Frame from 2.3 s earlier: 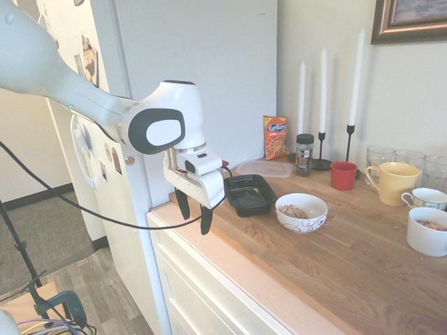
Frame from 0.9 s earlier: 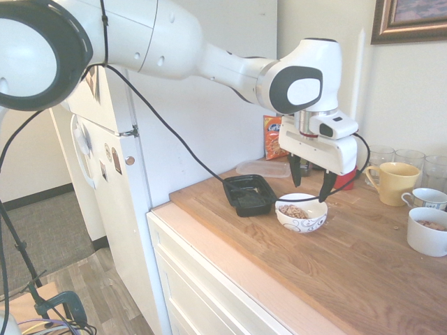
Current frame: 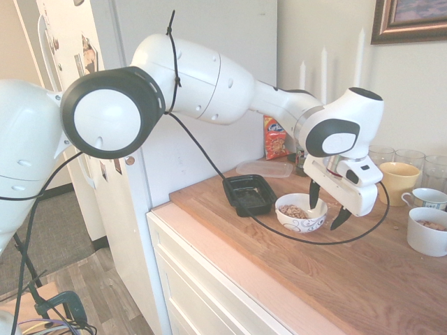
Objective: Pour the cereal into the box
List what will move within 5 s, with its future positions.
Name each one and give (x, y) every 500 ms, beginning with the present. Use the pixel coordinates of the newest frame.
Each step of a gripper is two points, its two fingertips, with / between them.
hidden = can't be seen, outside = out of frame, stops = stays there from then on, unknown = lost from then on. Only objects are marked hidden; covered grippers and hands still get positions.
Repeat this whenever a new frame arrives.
white patterned bowl: (301, 213) (301, 213) (300, 213) (298, 211) (299, 209) (305, 205) (315, 188) (288, 167) (262, 172) (263, 171) (258, 172)
brown cereal: (293, 213) (293, 213) (293, 212) (291, 211) (293, 208) (298, 205) hidden hidden hidden hidden hidden
robot gripper: (312, 209)/(331, 229) (309, 214)/(325, 233) (308, 218)/(319, 234) (308, 219)/(315, 230) (310, 216)/(315, 226) (316, 209)/(321, 220) (329, 193)/(334, 203) (304, 166)/(310, 175) (273, 168)/(280, 177) (272, 163)/(281, 170) (265, 163)/(275, 167)

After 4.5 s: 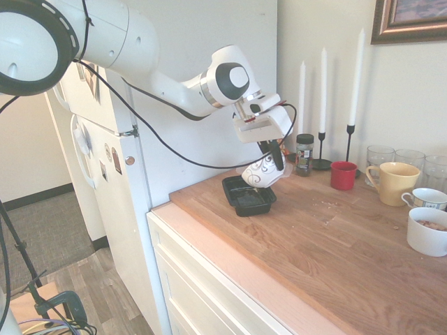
white patterned bowl: (263, 171) (258, 172) (261, 172) (255, 172) (257, 169) (258, 165) (257, 162) (256, 167) (258, 159) (266, 152) (285, 168)
robot gripper: (272, 163)/(281, 170) (265, 163)/(275, 167) (265, 160)/(275, 163) (256, 158)/(267, 159) (256, 153)/(267, 153) (255, 149)/(266, 147) (253, 145)/(264, 143) (250, 150)/(262, 146) (256, 145)/(268, 143) (272, 141)/(283, 146) (298, 166)/(305, 176)

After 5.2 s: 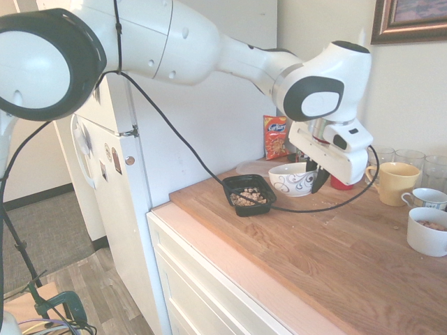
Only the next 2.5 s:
white patterned bowl: (293, 179) (324, 196) (326, 210) (326, 217) stops
robot gripper: (307, 181)/(312, 193) (337, 202)/(342, 215) (337, 217)/(342, 229) (337, 224)/(341, 237) (335, 224)/(339, 237) (332, 223)/(343, 238)

